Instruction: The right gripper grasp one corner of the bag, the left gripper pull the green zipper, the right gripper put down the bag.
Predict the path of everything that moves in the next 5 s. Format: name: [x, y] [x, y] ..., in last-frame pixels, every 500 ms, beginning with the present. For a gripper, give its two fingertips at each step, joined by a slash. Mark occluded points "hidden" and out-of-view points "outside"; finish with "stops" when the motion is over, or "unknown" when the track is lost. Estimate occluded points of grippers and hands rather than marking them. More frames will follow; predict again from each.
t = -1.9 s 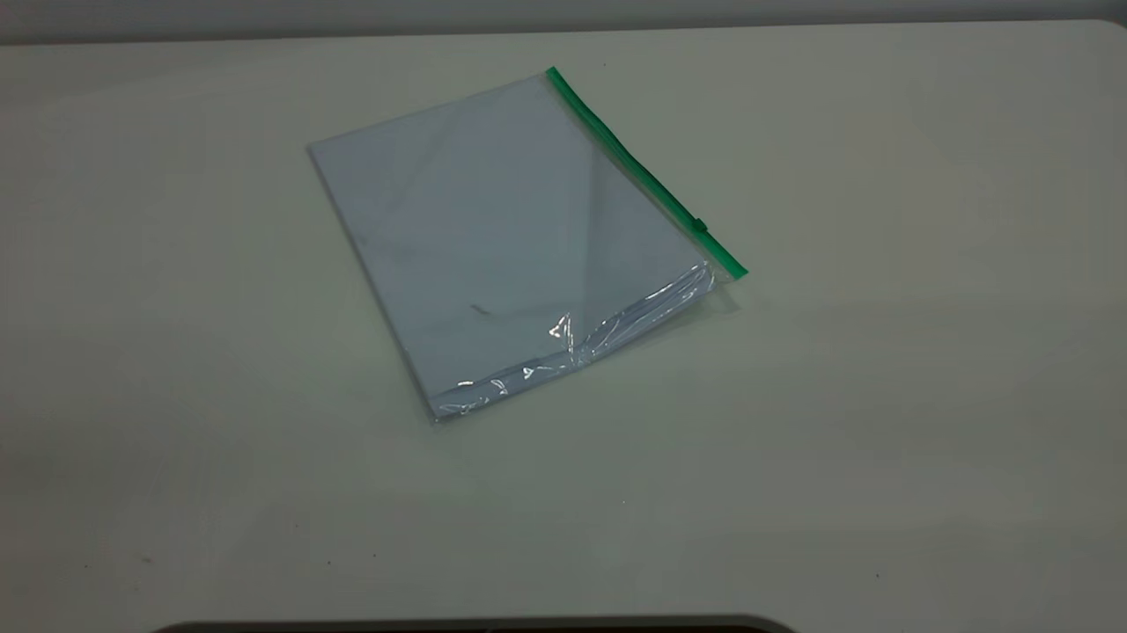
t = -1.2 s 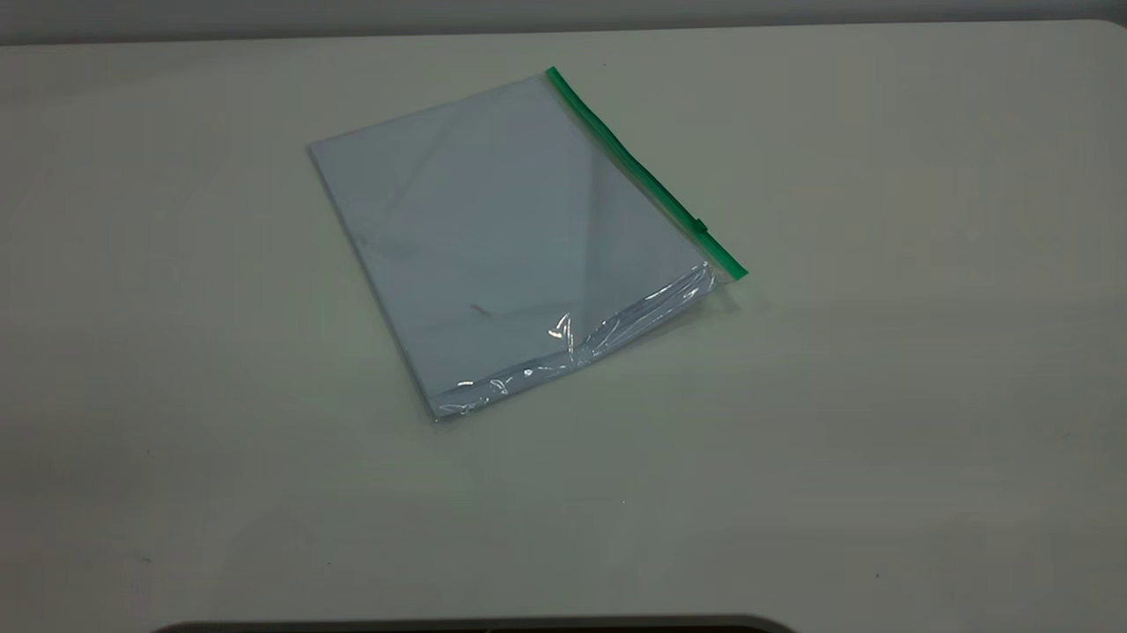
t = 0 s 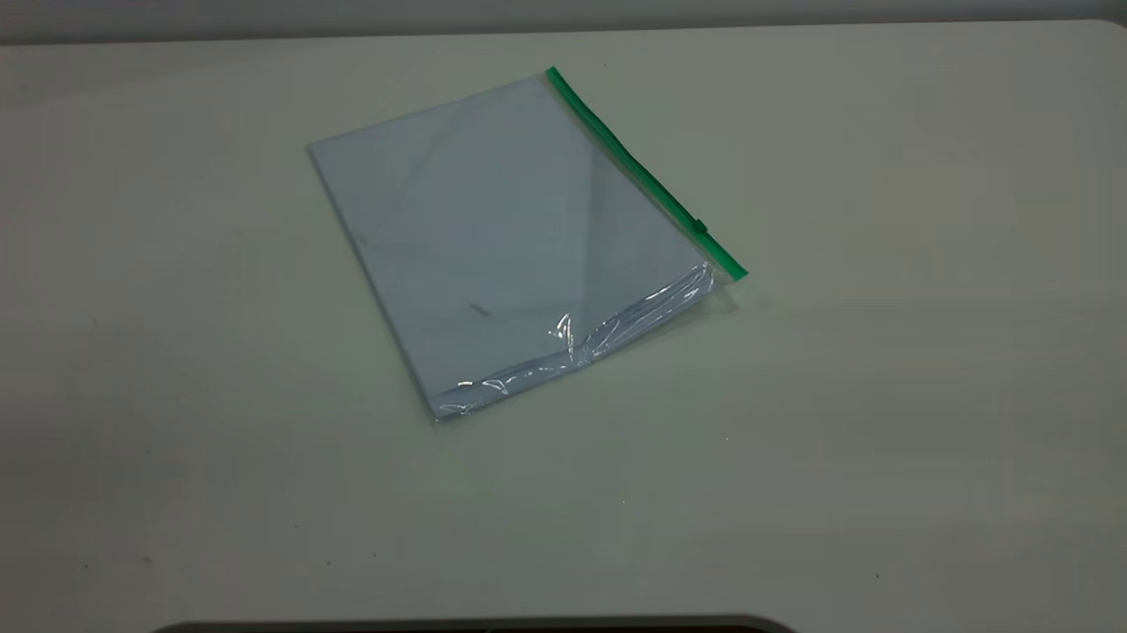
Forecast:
clear bag with green zipper: [512, 241] [512, 241] [512, 241] [512, 241] [512, 241] [512, 241] [512, 240] [543, 268] [561, 279] [538, 231] [542, 209]
robot's right gripper: outside outside [1062, 19]/outside [840, 163]/[897, 190] [753, 227]/[799, 251] [711, 258]/[753, 280] [676, 272]/[702, 281] [690, 283]/[692, 283] [765, 215]/[767, 213] [678, 141]/[679, 139] [702, 89]/[703, 87]

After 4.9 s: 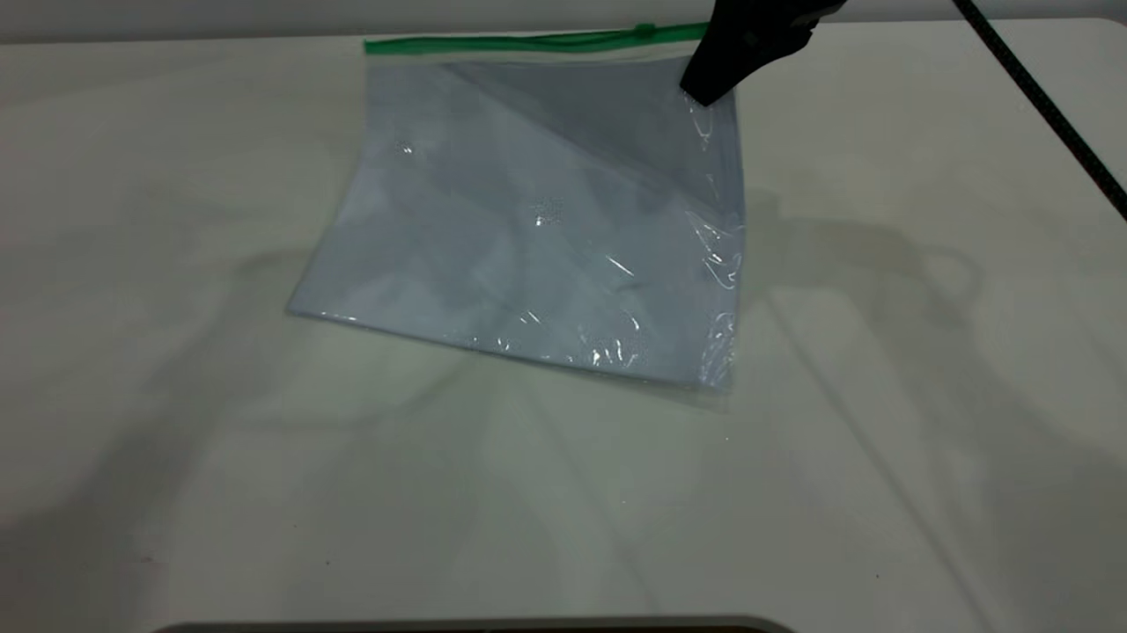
clear bag with green zipper: [542, 206] [537, 224] [532, 232] [530, 233] [529, 234] [530, 234] [539, 227] [557, 215] stops
robot's left gripper: outside outside/[597, 15] outside/[631, 35] [640, 38]/[636, 77] [643, 52]/[641, 80] [645, 64]/[644, 71] [645, 63]/[645, 68] [638, 42]/[639, 47] [586, 39]/[587, 44] [520, 64]/[521, 69] [437, 92]/[439, 96]
robot's right gripper: [705, 84]/[706, 82] [694, 108]/[695, 106] [687, 115]/[688, 114] [684, 116]/[685, 115] [684, 116]/[684, 114] [686, 113]/[687, 111] [692, 112]/[693, 110] [714, 69]/[715, 67] [711, 53]/[713, 51] stops

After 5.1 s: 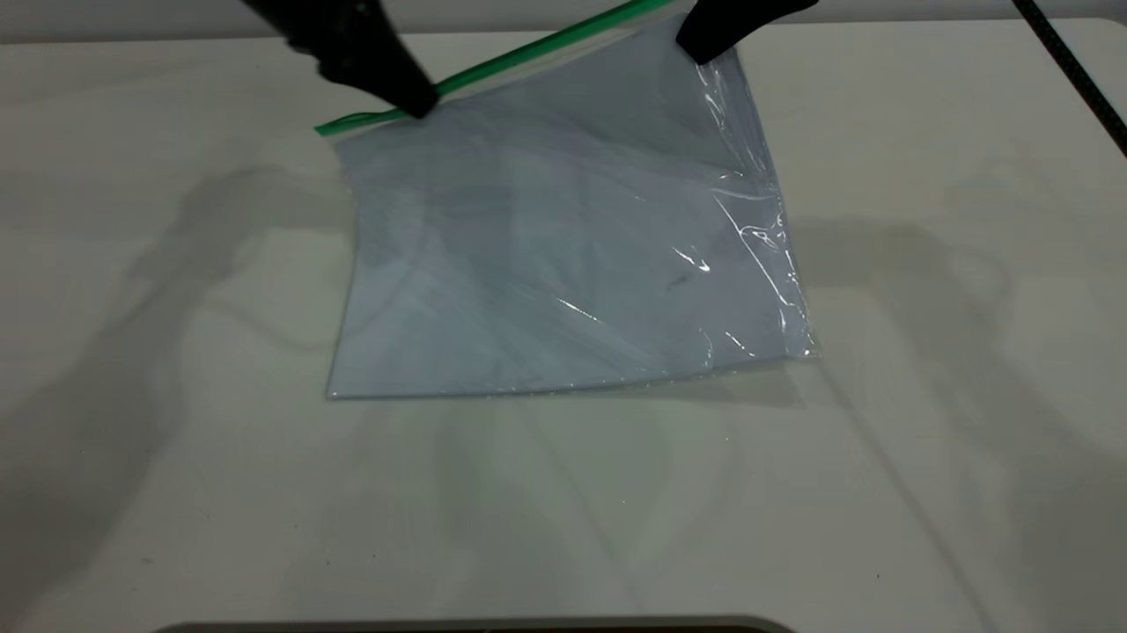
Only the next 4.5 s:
clear bag with green zipper: [565, 216] [565, 216] [575, 220] [581, 266] [581, 276] stops
robot's left gripper: [421, 95]/[422, 99] [316, 110]/[318, 114] [323, 60]/[330, 69] outside outside outside outside outside outside outside
robot's right gripper: [713, 45]/[715, 43] [723, 41]/[724, 40] [729, 54]/[730, 52] [739, 35]/[770, 2] outside outside outside outside outside outside

